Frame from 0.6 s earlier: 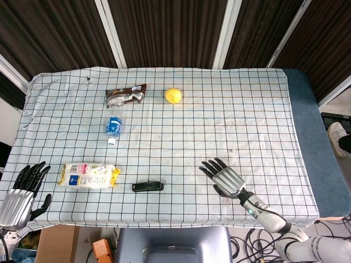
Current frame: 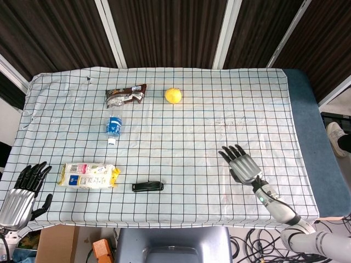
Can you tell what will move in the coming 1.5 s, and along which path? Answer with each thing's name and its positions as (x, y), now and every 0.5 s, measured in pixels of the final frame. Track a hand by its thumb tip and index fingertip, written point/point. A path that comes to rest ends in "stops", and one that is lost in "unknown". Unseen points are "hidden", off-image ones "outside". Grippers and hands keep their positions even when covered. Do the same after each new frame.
right robot hand: (231, 169)/(219, 152) (248, 160)/(239, 147) (244, 162)/(235, 148) (242, 164)/(232, 150)

